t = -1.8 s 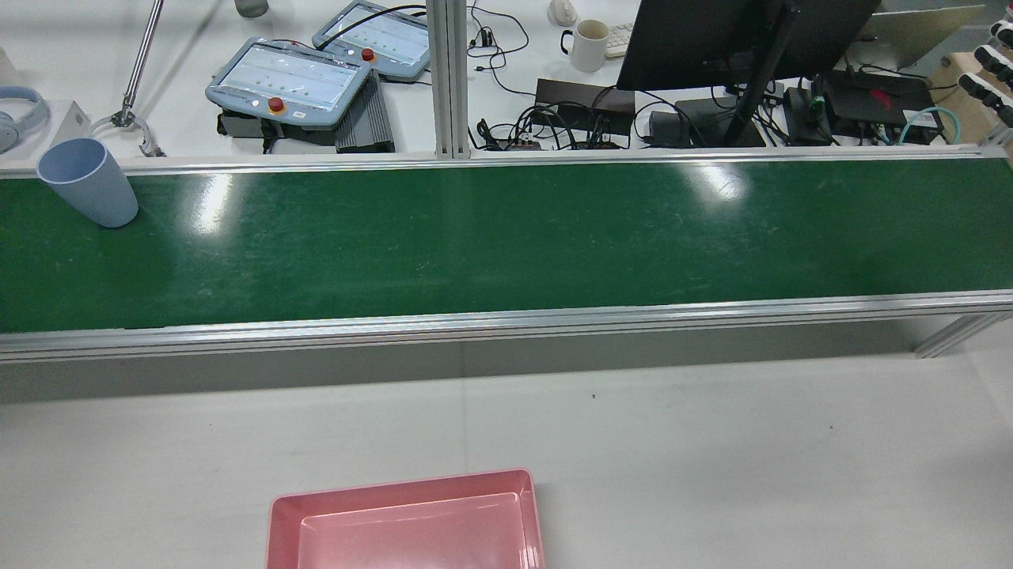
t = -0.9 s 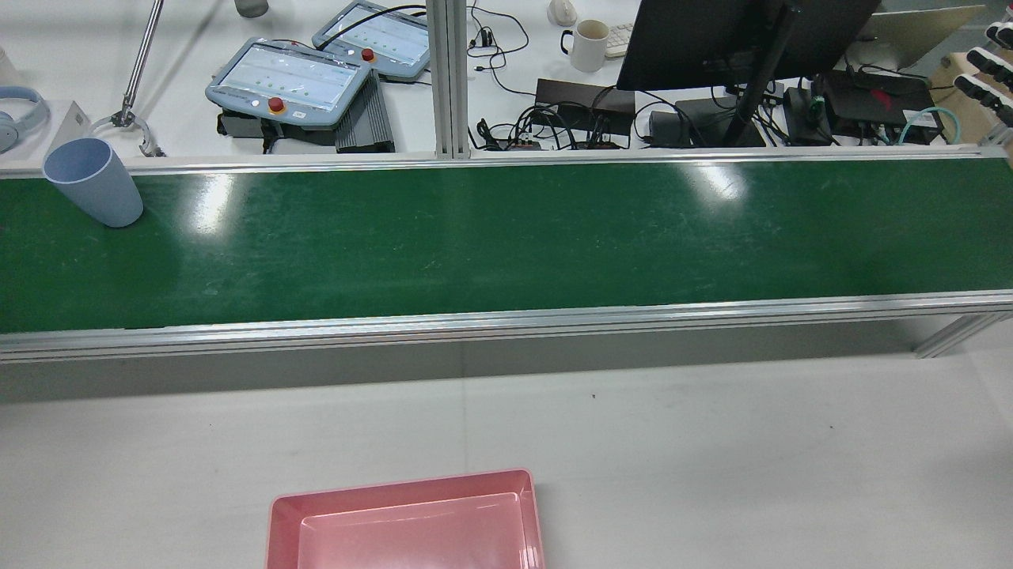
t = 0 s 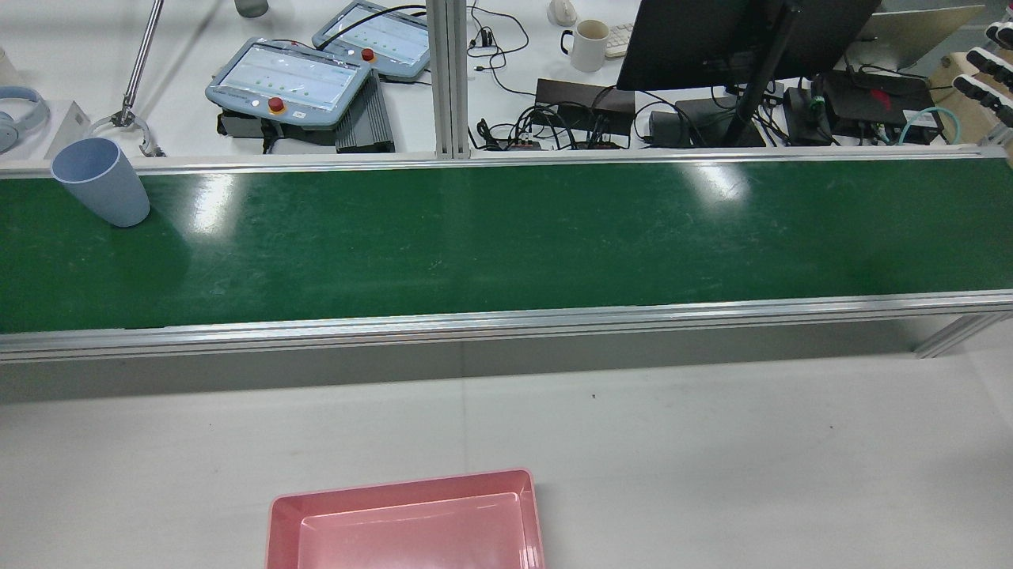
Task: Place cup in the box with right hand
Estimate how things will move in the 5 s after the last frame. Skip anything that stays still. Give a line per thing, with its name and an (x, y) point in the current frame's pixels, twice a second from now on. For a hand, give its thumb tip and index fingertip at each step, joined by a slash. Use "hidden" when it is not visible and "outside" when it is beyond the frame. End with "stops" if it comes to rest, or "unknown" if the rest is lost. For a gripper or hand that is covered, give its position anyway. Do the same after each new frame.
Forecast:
light blue plastic cup: (101, 180) (107, 180) (112, 180) (117, 179) (122, 179) (129, 179) (134, 179) (139, 179) (144, 179) (149, 179) (155, 179)

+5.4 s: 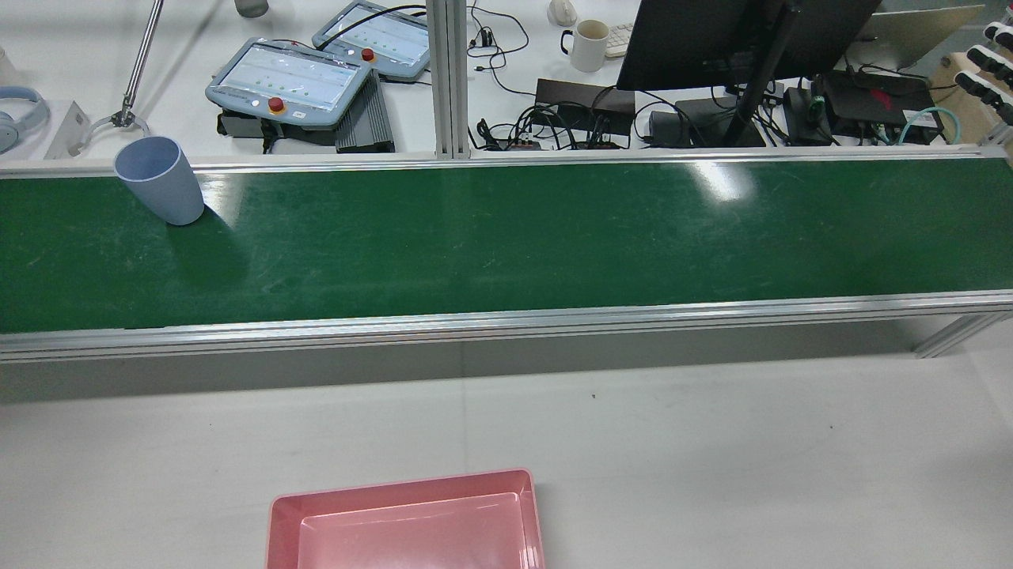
light blue plastic cup: (160, 179) (166, 179) (171, 179) (175, 179) (180, 179) (185, 179) (189, 178) (193, 177) (198, 177) stops

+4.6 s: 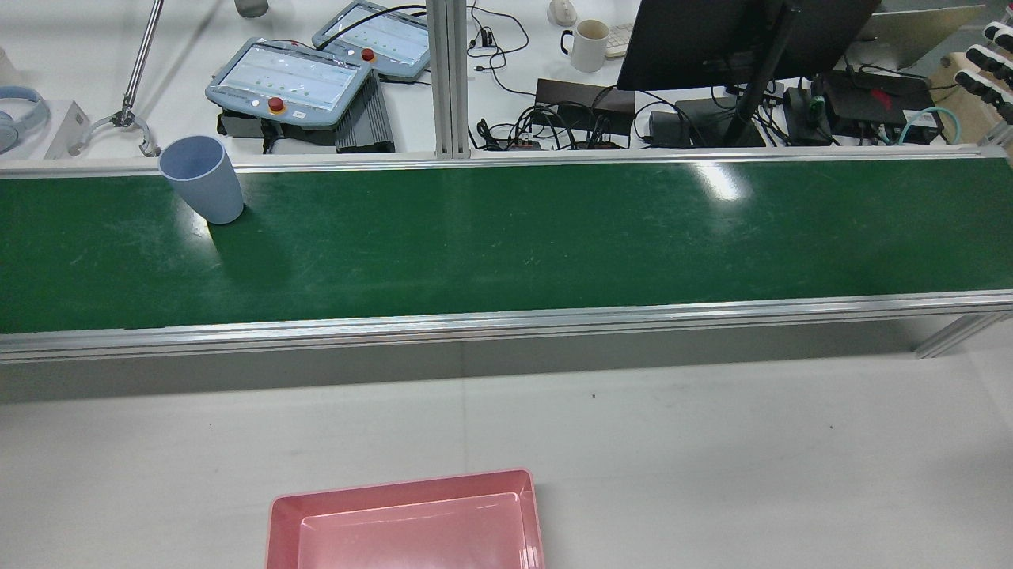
light blue plastic cup: (203, 177) (206, 177) (211, 177) (215, 177) (220, 177) (225, 177) (230, 177) (235, 177) (240, 176) (245, 175) (250, 175)

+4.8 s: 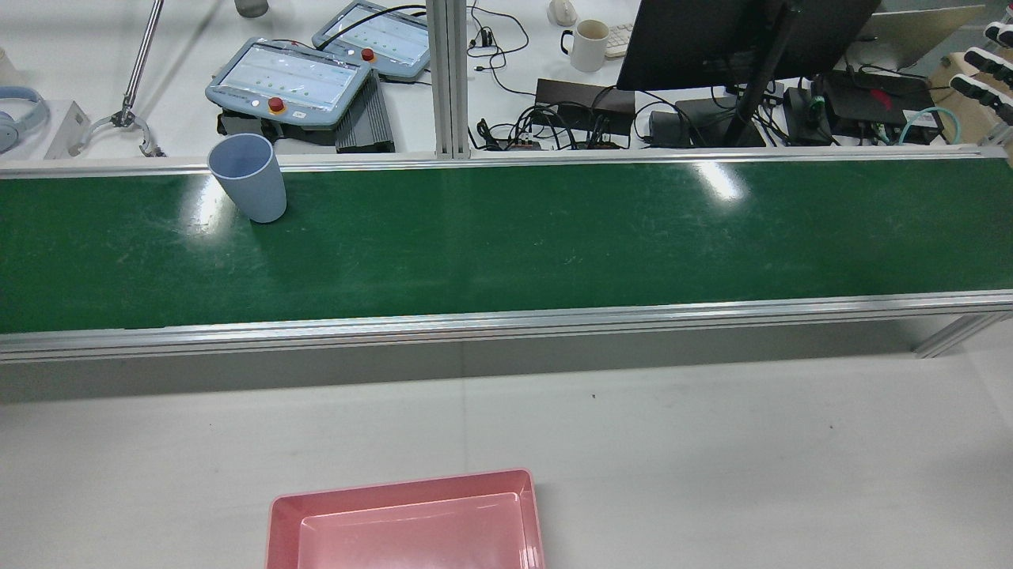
light blue plastic cup: (248, 175) (254, 175) (258, 175) (263, 175) (268, 175) (272, 175) (277, 175) (282, 175) (286, 175) (291, 175) (296, 174)

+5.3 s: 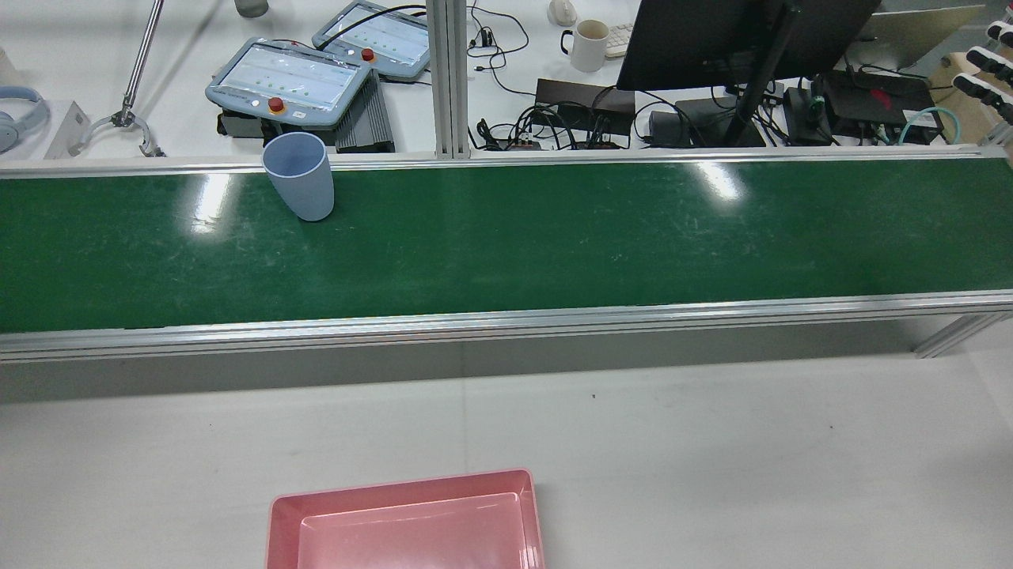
light blue plastic cup: (299, 174) (304, 174) (309, 174) (315, 174) (321, 174) (325, 174) (331, 174) (336, 174) (341, 174) (346, 174) (350, 174)

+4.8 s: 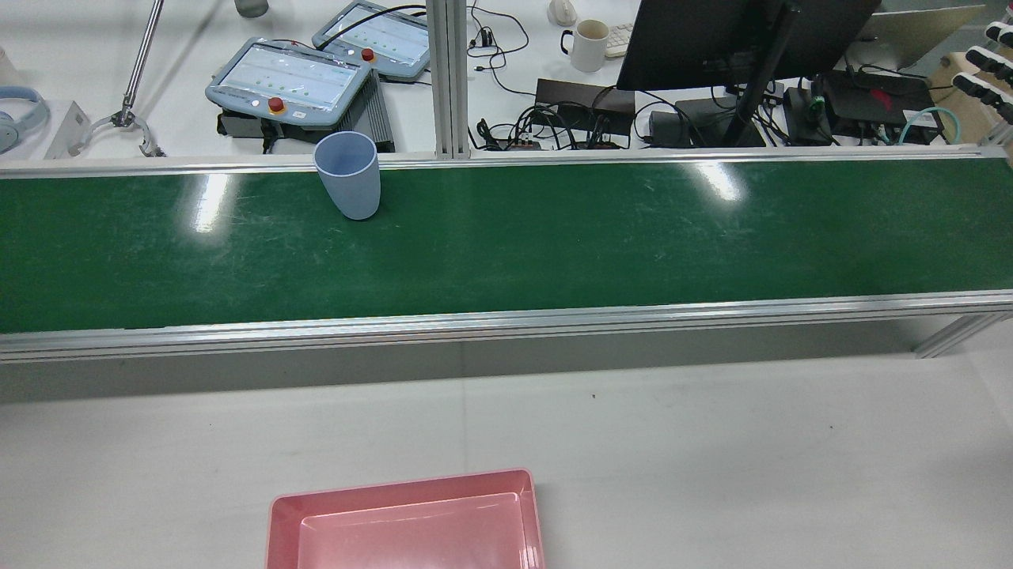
light blue plastic cup: (348, 174) (353, 174) (358, 174) (362, 174) (366, 173) (371, 172) (375, 172) (380, 172) (385, 172) (389, 172) (394, 172)
right five-fingered robot hand: (1011, 149)/(954, 79) (1011, 149)/(955, 79) (1011, 149)/(955, 80) (1011, 149)/(954, 81) (1011, 148)/(954, 79) (1011, 145)/(956, 76) (1011, 144)/(954, 75) (1011, 143)/(952, 75) (1010, 136)/(949, 66) (1007, 124)/(943, 50) (984, 99)/(923, 45)

